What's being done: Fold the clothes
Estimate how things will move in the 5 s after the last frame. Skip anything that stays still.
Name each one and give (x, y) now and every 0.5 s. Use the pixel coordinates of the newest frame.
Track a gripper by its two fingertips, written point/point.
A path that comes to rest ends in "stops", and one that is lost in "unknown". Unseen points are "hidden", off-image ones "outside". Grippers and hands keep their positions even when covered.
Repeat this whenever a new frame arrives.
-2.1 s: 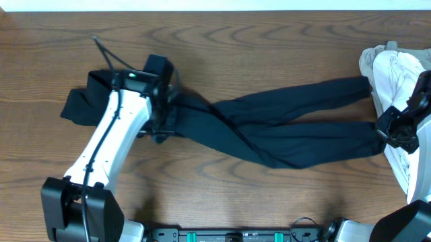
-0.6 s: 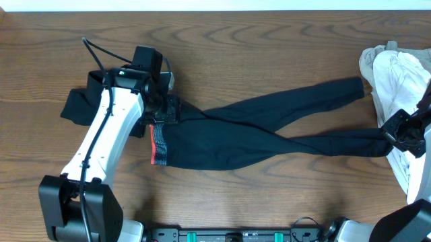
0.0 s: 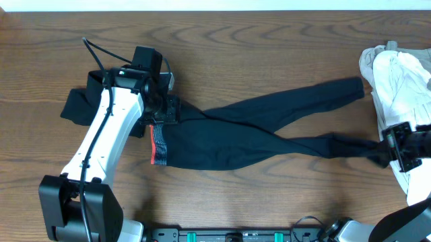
dark leggings with red-trimmed waistband: (249, 132) (256, 132) (272, 131) (283, 132) stops
robot's right gripper: (371, 147)/(371, 147) (386, 143)/(386, 143) (408, 132)/(408, 132) outside/(428, 132) (420, 112)/(416, 127) (407, 104)/(423, 117) outside (429, 121)/outside (422, 125)/outside (423, 127)/outside (427, 132)/(427, 132)

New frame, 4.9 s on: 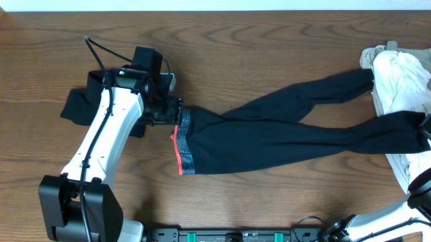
dark leggings with red-trimmed waistband: (283, 132) (281, 132) (281, 132) (280, 133) (278, 136) (257, 143) (255, 145) (244, 147) (240, 148) stops
robot's left gripper: (158, 118)/(180, 119) (156, 138)/(179, 138) (171, 171)/(191, 166) (190, 173)/(193, 172) (164, 178)/(165, 178) (144, 177)/(145, 176) (142, 176)/(143, 175) (131, 174)/(134, 172) (130, 150)/(139, 144) (169, 118)/(181, 118) (173, 125)/(184, 126)
robot's right gripper: (426, 132)/(426, 132) outside outside outside outside outside outside (395, 101)/(401, 105) (358, 88)/(365, 91) (338, 81)/(348, 87) (335, 75)/(338, 77)

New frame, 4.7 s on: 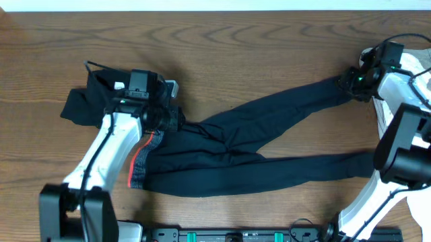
dark leggings with red-trimmed waistband: (240, 148) (240, 147) (240, 147) (240, 148) (241, 149) (241, 150) (240, 146) (237, 138) (234, 131) stops
robot's left gripper: (172, 120)/(184, 120) (172, 125)/(182, 126) (169, 120)/(183, 121) (175, 104)/(177, 105) (173, 86)/(180, 86) (201, 122)/(209, 125) (205, 123)/(208, 124) (178, 79)/(181, 79) (166, 85)/(183, 86) (163, 117)/(180, 118) (160, 125)/(177, 127)
robot's right gripper: (335, 82)/(344, 89) (335, 63)/(335, 64) (334, 80)/(334, 80) (342, 95)/(342, 95) (364, 115)/(364, 115) (373, 92)/(380, 98) (373, 94)/(378, 98) (371, 93)/(377, 98) (325, 94)/(338, 99) (322, 92)/(332, 96) (339, 84)/(344, 86)

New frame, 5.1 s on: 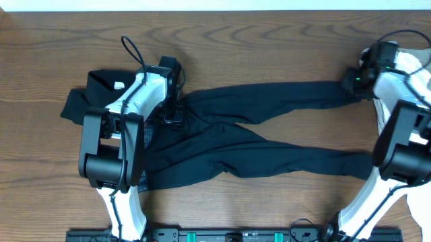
robot's left gripper: (159, 124)/(177, 126) (159, 122)/(177, 124) (159, 122)/(177, 124) (159, 122)/(177, 124) (159, 122)/(177, 124) (159, 122)/(177, 124) (159, 122)/(177, 124) (159, 122)/(177, 124) (160, 110)/(178, 112) (183, 96)/(194, 100) (219, 108)/(220, 108)
robot's right gripper: (343, 83)/(351, 88) (338, 88)/(348, 97) (333, 92)/(343, 101) (334, 93)/(342, 101) (340, 88)/(340, 88) (349, 67)/(351, 70) (349, 67)/(351, 71) (324, 85)/(324, 85) (315, 57)/(315, 57) (304, 72)/(304, 72) (298, 86)/(298, 86)

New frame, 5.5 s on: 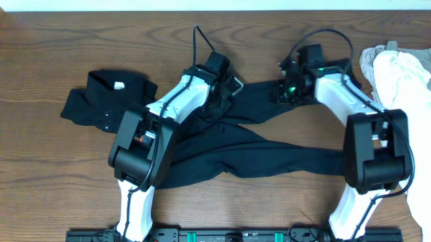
robot's left gripper: (218, 108)/(219, 109) (210, 97)/(212, 98) (183, 84)/(189, 87) (167, 93)/(180, 97) (175, 145)/(187, 146) (174, 152)/(189, 153) stops
robot's right gripper: (271, 100)/(271, 100) (264, 112)/(264, 112) (267, 116)/(267, 116) (307, 103)/(319, 106) (347, 136)/(366, 148) (365, 161)/(378, 178) (369, 166)/(382, 183) (385, 158)/(385, 158) (385, 139)/(398, 154) (372, 155)/(378, 163) (388, 117)/(388, 117)

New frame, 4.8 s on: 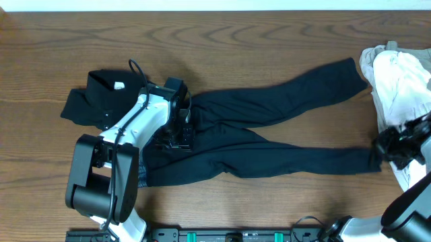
robot's left gripper: (172, 152)/(190, 153) (172, 152)/(190, 153) (172, 152)/(190, 153) (162, 162)/(179, 161) (142, 153)/(159, 148) (140, 153)/(158, 148) (147, 167)/(164, 160) (151, 166)/(167, 158) (147, 143)/(162, 137) stops
robot's right gripper: (374, 147)/(374, 147) (394, 120)/(395, 120) (398, 134)/(408, 144) (385, 129)/(396, 141) (381, 126)/(391, 136) (379, 129)/(379, 129) (392, 120)/(399, 127) (389, 120)/(399, 130) (380, 129)/(393, 143) (375, 128)/(380, 134) (381, 132)/(381, 132)

